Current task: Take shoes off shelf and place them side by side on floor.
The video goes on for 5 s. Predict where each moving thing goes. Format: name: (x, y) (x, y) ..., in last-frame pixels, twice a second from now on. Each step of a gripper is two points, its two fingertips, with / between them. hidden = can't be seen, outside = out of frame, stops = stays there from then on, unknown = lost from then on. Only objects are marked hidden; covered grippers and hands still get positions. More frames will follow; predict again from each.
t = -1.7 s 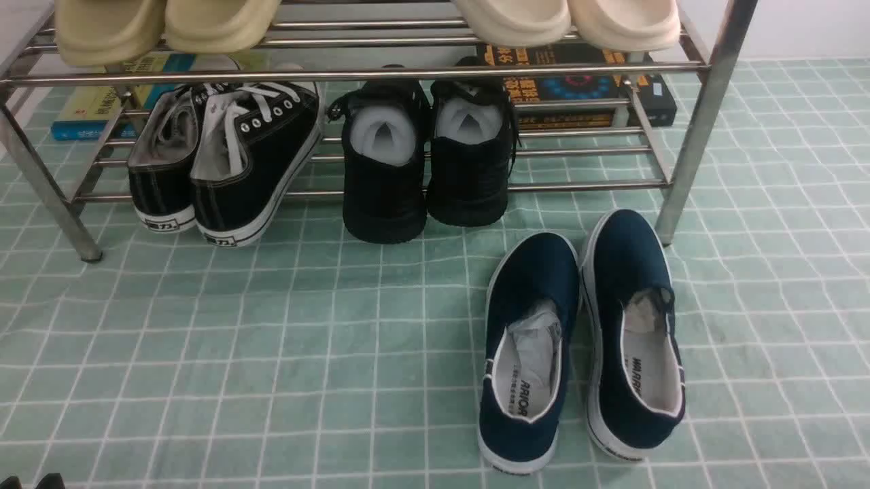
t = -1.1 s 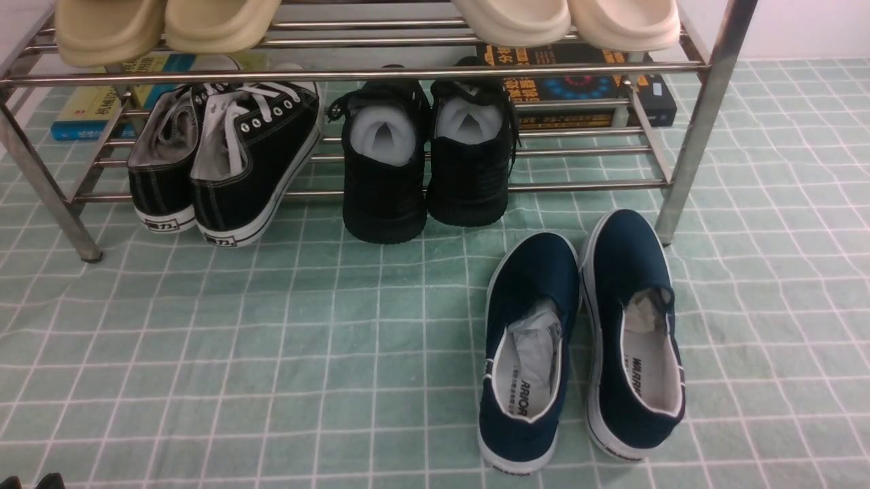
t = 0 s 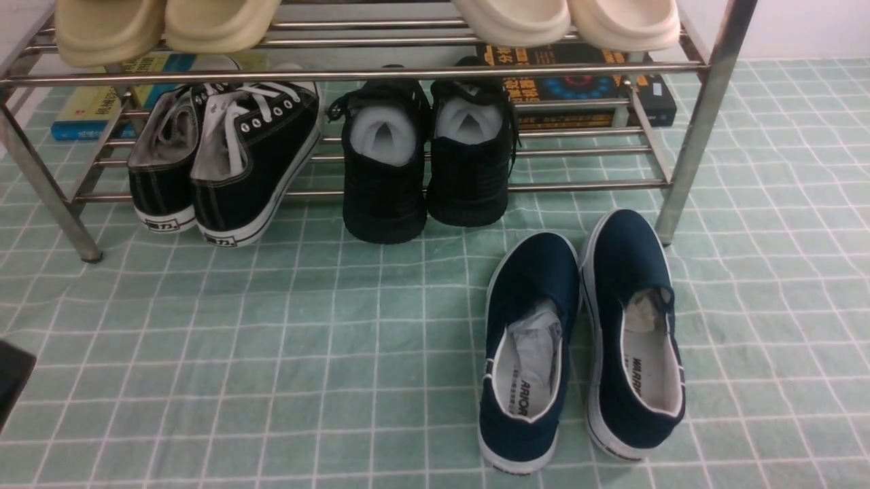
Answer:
black canvas sneaker with white laces: (177, 148) (177, 148) (177, 148) (177, 148) (175, 150) (151, 155) (102, 202) (72, 287) (62, 332) (57, 357) (56, 359)
robot's left gripper: (16, 369)/(17, 367) (58, 283)/(58, 283) (80, 182)/(82, 182) (113, 152)/(139, 145) (111, 184)/(148, 172) (106, 184)/(108, 183) outside outside outside outside/(10, 365) (72, 225)/(75, 224)

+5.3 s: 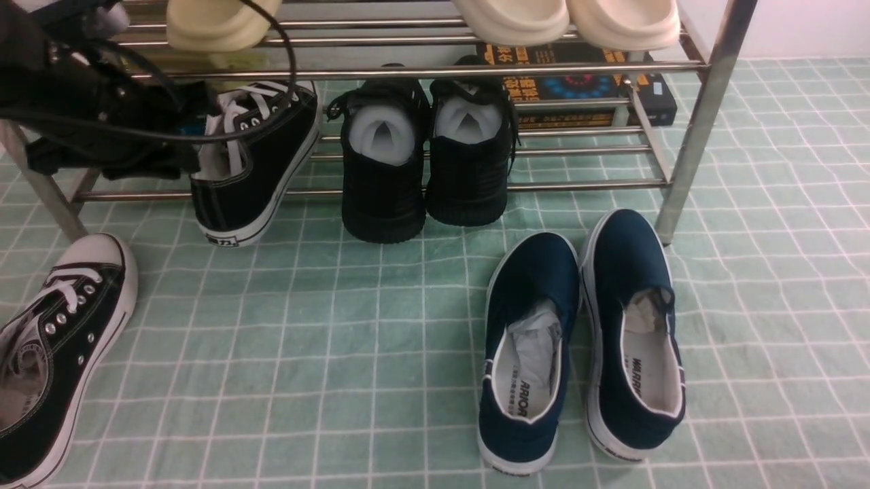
black canvas sneaker with white laces: (254, 155) (254, 155) (238, 191) (180, 285) (154, 339) (147, 353) (145, 365) stops
robot's left gripper: (180, 167)/(195, 162) (188, 170)/(230, 160) (198, 207)/(200, 206) (86, 316)/(88, 316) (93, 376)/(95, 375) (76, 387)/(79, 386) (26, 372)/(60, 363) (43, 422)/(43, 421) (63, 438)/(64, 437) (49, 464)/(52, 463) outside

